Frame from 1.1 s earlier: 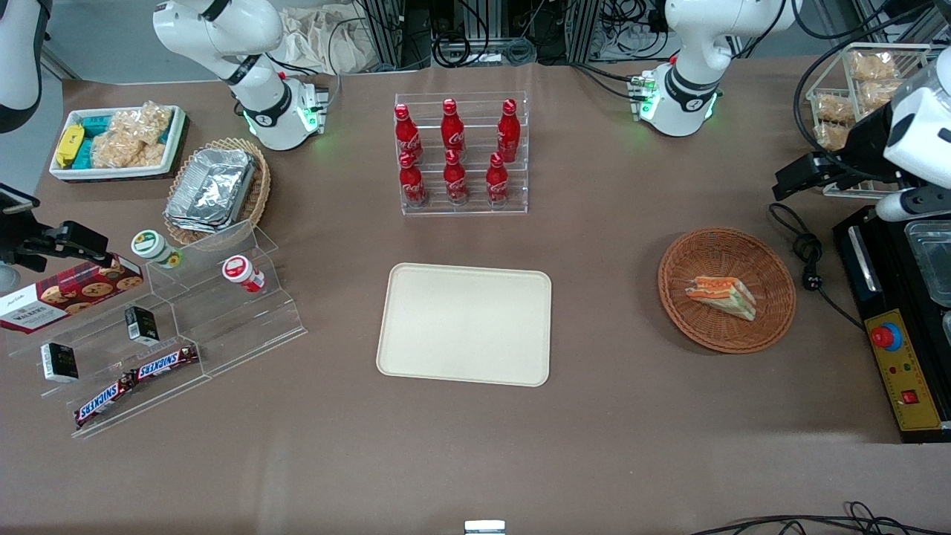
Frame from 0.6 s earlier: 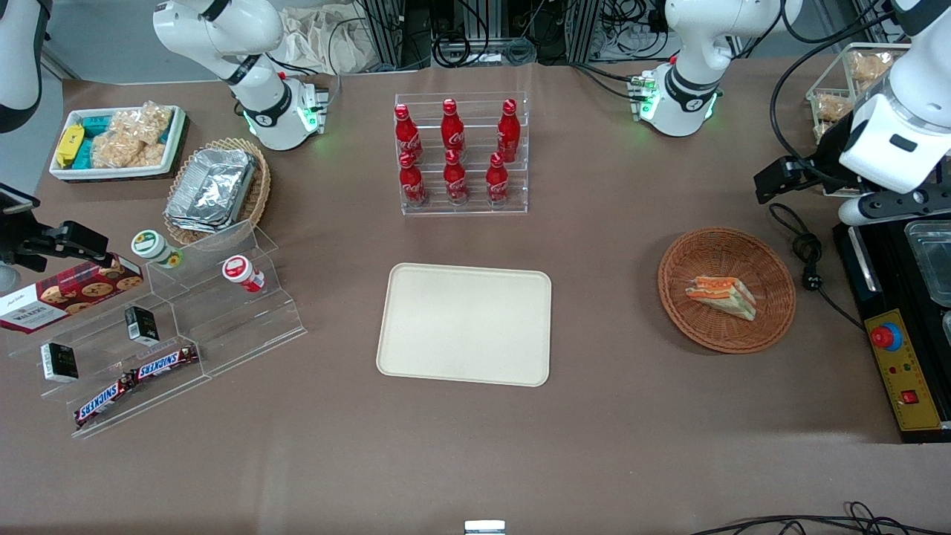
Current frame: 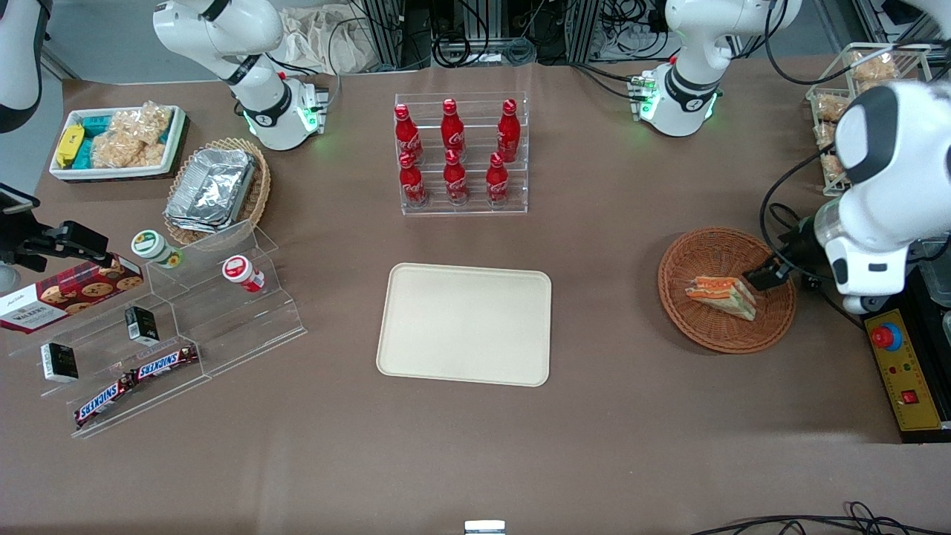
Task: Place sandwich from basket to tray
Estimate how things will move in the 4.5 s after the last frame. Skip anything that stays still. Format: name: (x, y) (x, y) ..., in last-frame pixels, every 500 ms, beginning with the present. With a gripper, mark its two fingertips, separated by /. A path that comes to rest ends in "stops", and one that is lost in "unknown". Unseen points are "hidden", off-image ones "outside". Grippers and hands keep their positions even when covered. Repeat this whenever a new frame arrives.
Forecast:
wrapped triangular sandwich: (722, 296) (722, 296) (722, 296) (712, 295) (653, 289) (575, 308) (546, 320) (533, 328) stops
gripper: (755, 285)/(787, 250) (733, 299)/(750, 264) (719, 315)/(731, 281) (729, 311)/(733, 296) (682, 294)/(687, 286) (552, 294)/(560, 291) (528, 318)/(536, 318) (518, 326)/(545, 326) (567, 356)/(611, 343) (625, 327)/(669, 306)

